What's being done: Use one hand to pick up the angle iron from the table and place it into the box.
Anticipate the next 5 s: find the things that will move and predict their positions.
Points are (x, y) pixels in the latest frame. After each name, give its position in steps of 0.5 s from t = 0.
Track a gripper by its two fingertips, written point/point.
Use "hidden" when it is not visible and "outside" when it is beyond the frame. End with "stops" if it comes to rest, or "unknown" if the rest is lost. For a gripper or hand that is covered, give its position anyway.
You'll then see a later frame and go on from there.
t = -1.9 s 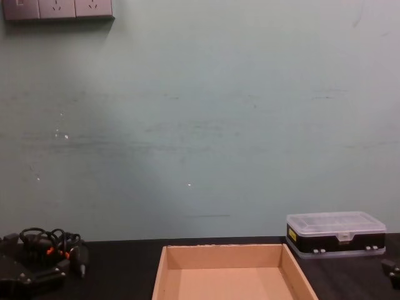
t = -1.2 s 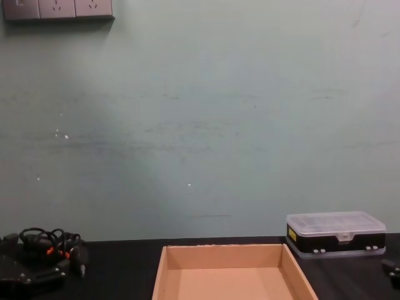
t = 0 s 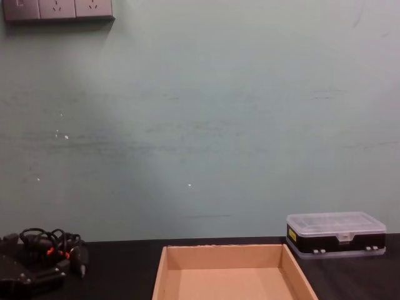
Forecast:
silver angle iron: hidden hidden hidden hidden hidden hidden hidden (341, 277) (313, 274) (284, 272) (268, 275)
robot's right gripper: outside outside outside outside outside outside outside (329, 274)/(353, 261) (279, 235)/(300, 226) (251, 257)/(270, 249) (248, 259)/(271, 249)

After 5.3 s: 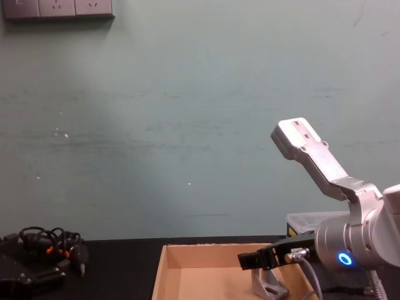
robot's right gripper: (243, 261)/(276, 247) (239, 262)/(280, 245) (254, 263)/(298, 241) outside outside outside outside outside outside outside (236, 255)/(255, 242)

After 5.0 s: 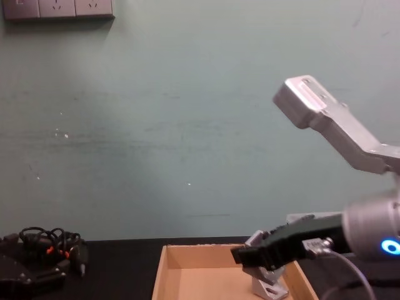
silver angle iron: (262, 259) (242, 268) (233, 281) (226, 286) (229, 289) (231, 292) stops
robot's right gripper: (236, 255)/(255, 242) (218, 266)/(236, 255) (213, 275)/(231, 266) (208, 278)/(236, 263) (204, 281)/(241, 261) (206, 272)/(244, 251) (213, 274)/(254, 251) outside/(268, 299) outside outside outside

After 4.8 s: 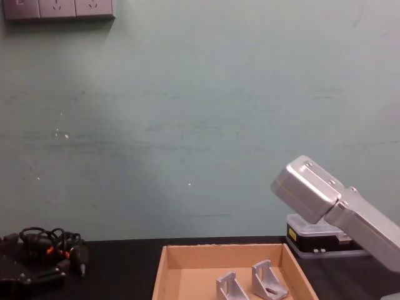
silver angle iron: hidden hidden hidden hidden hidden hidden hidden hidden (194, 293) (201, 297) (205, 299)
robot's right gripper: outside outside outside outside outside (226, 298)/(241, 279) (216, 258)/(231, 244) (195, 267)/(209, 253) (185, 281)/(199, 267) (183, 284)/(201, 266) (176, 291)/(208, 259)

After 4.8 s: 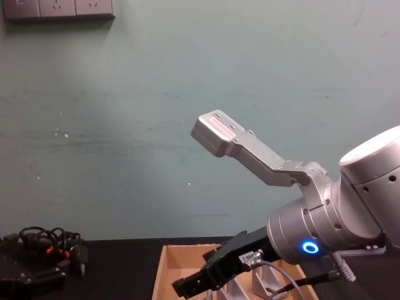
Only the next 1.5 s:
robot's right gripper: (178, 289)/(205, 261) (175, 292)/(209, 258) (186, 276)/(223, 242) (246, 255)/(293, 221)

